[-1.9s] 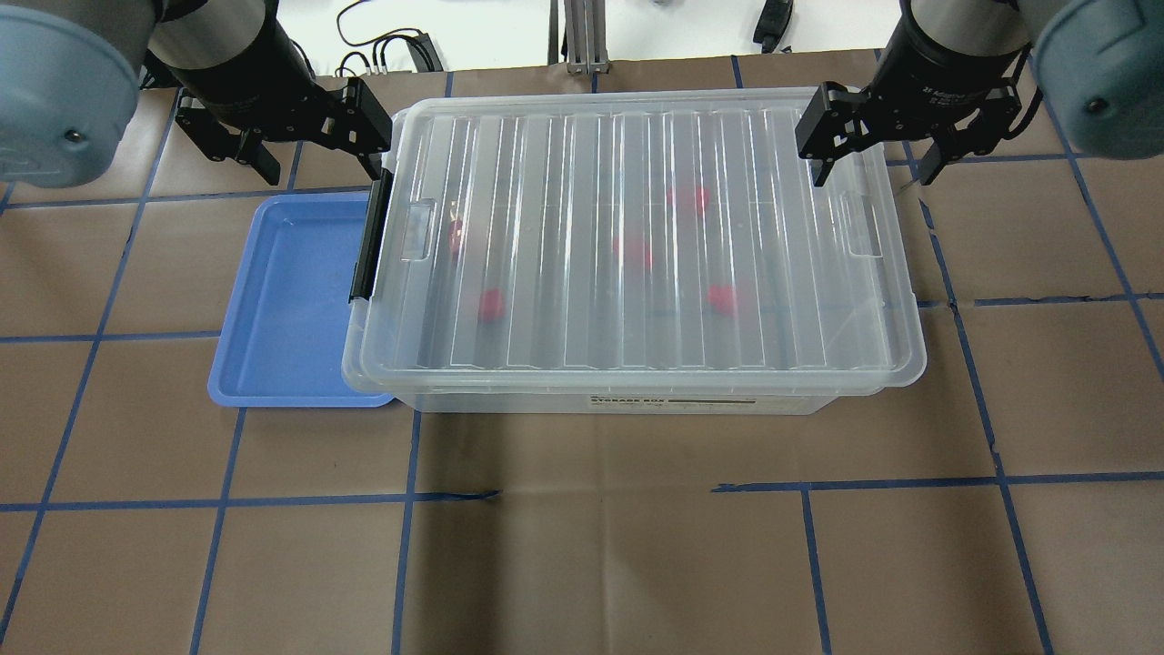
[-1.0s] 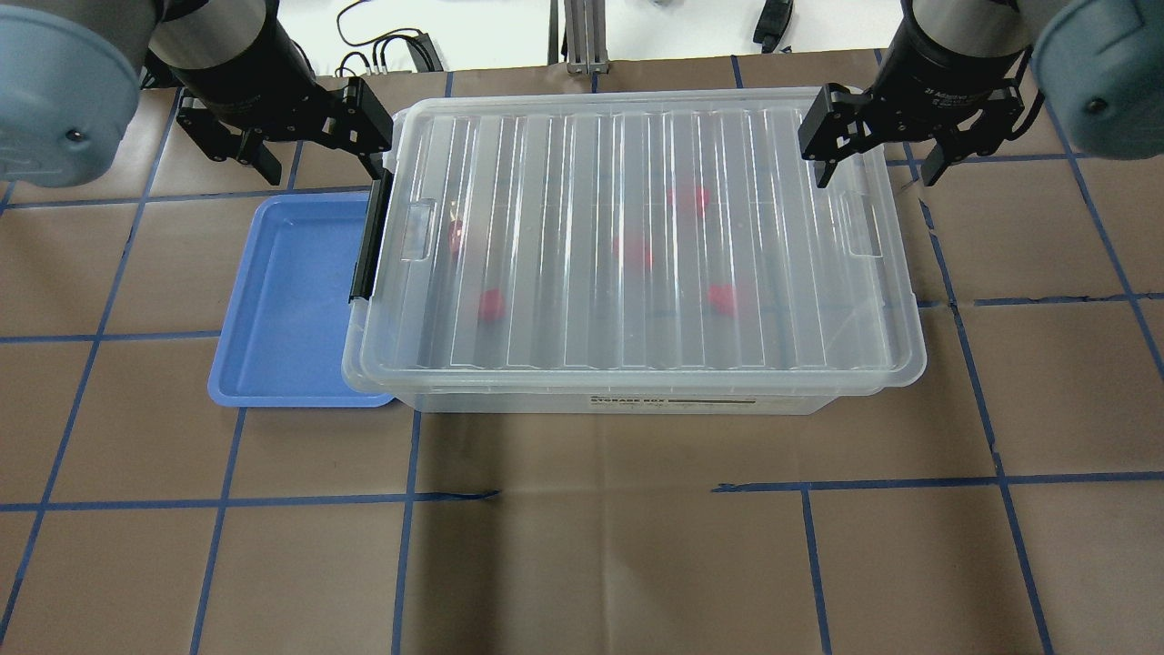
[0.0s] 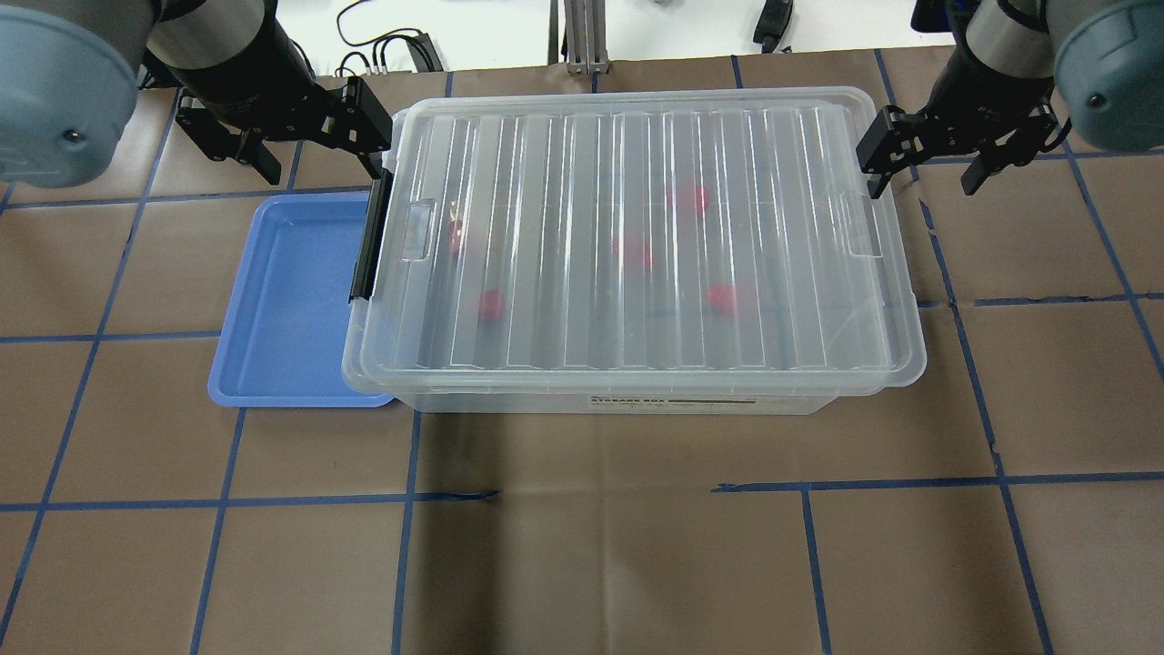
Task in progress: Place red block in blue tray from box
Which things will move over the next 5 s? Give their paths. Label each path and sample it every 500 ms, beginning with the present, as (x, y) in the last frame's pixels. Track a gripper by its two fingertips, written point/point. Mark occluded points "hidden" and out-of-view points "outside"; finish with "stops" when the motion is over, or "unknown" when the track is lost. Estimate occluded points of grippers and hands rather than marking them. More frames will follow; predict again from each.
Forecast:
clear plastic box lid: (640, 237) (640, 237) (653, 237) (676, 237) (730, 237) (785, 239) (826, 240) (846, 240) stops
robot's left gripper: (283, 177)/(375, 171) (283, 177)/(375, 171) (282, 177)/(375, 171) (282, 179)/(374, 173) (286, 181)/(376, 183) (296, 194)/(380, 209) (315, 211)/(380, 250) (351, 211)/(388, 268) (401, 203)/(418, 266) (446, 220)/(450, 280) (474, 247)/(477, 303)
robot's right gripper: (875, 192)/(962, 189) (873, 225)/(953, 223) (883, 246)/(962, 245) (912, 248)/(991, 243) (974, 246)/(1055, 235) (1032, 253)/(1116, 243) (1078, 262)/outside (1104, 240)/outside (1049, 200)/(1145, 203) (894, 177)/(992, 186) (816, 191)/(915, 200)

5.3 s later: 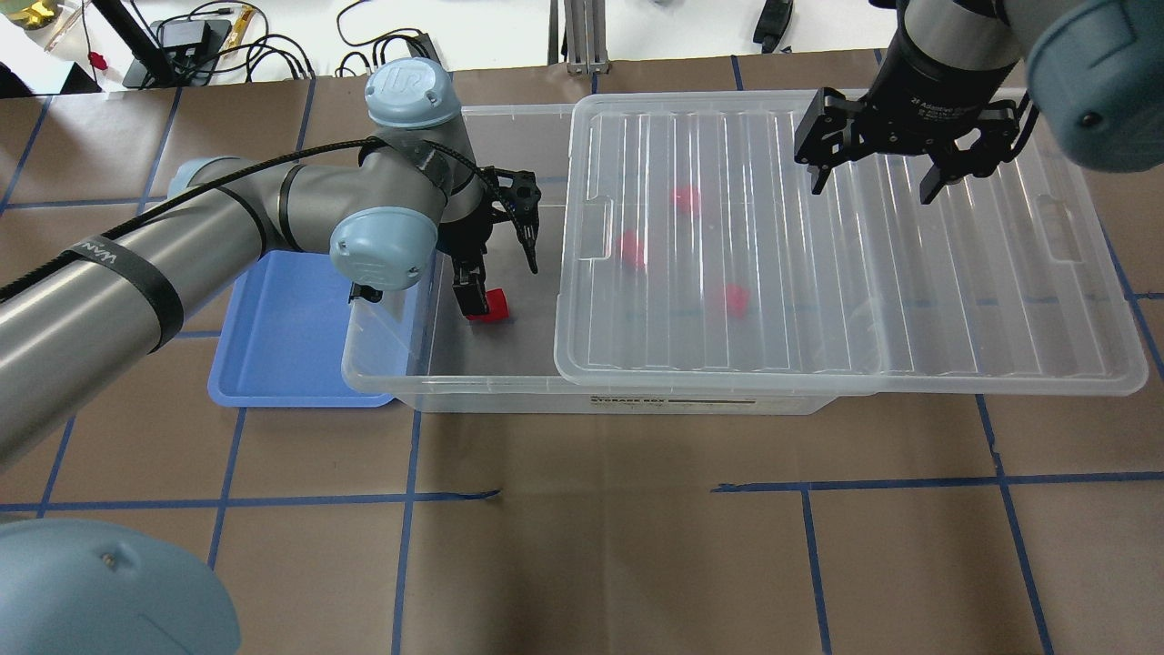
clear plastic box lid: (842, 240) (842, 240) (842, 240) (842, 240) (842, 240) (842, 240) (842, 240) (842, 240) (840, 240) (827, 239) (814, 239)
red block: (486, 306) (486, 306) (480, 299) (462, 275) (445, 251) (403, 230) (300, 227) (269, 250) (293, 273) (303, 282) (313, 291)
robot's left gripper: (479, 256)/(482, 310) (483, 269)/(486, 322) (488, 282)/(491, 332) (491, 293)/(492, 313) (477, 261)/(479, 284) (411, 220)/(413, 246) (294, 220)/(293, 244) (278, 248)/(272, 270) (303, 269)/(297, 289) (317, 277)/(311, 297) (322, 283)/(316, 303)
robot's right gripper: (819, 187)/(919, 196) (825, 182)/(926, 191) (827, 184)/(927, 193) (826, 186)/(927, 195) (828, 184)/(929, 193) (940, 168)/(1044, 174) (1108, 198)/outside outside (1159, 266)/outside (1126, 281)/outside (1098, 278)/outside

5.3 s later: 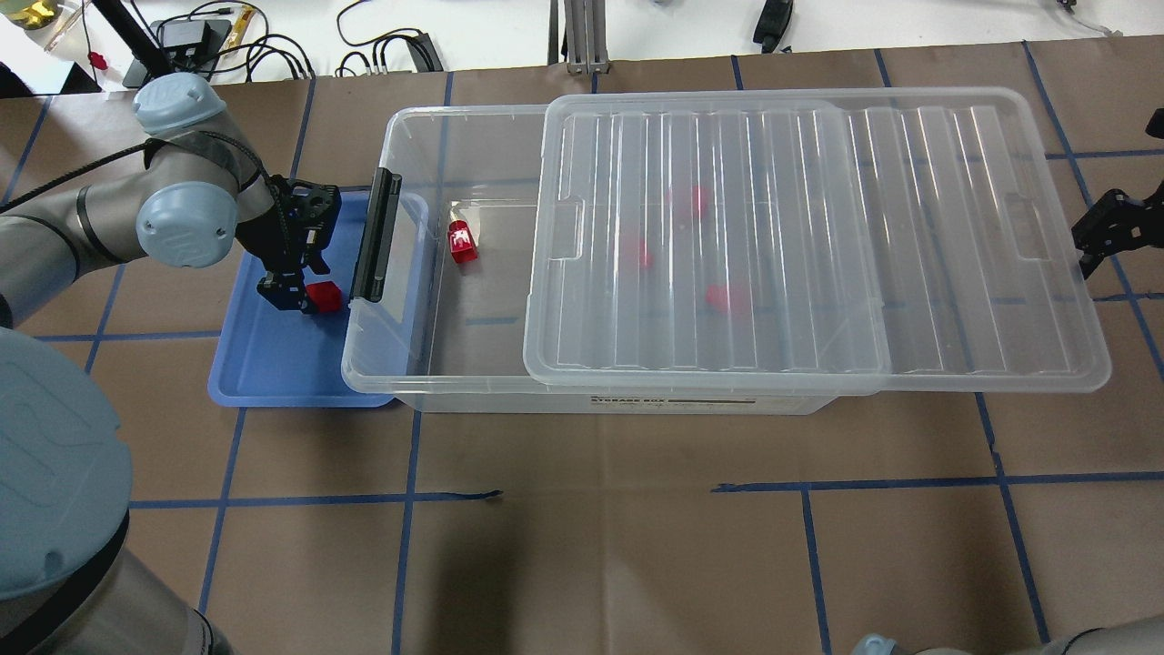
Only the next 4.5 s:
clear plastic box lid: (807, 238) (776, 238) (745, 238) (713, 238) (679, 238) (659, 238) stops
robot's left gripper: (323, 276)/(313, 310) (313, 249)/(304, 301) (297, 224)/(292, 283) (295, 210)/(305, 274) (263, 206)/(315, 254) (247, 206)/(327, 230) (271, 219)/(364, 219) stops
robot's right gripper: (1082, 276)/outside (1044, 277)/(1131, 290) (1008, 279)/(1093, 290) (985, 277)/(1067, 289) (953, 275)/(1033, 283) (928, 275)/(1007, 281) (939, 233)/(1024, 235) (856, 188)/(947, 186) (814, 181)/(912, 180) (814, 179)/(913, 178)

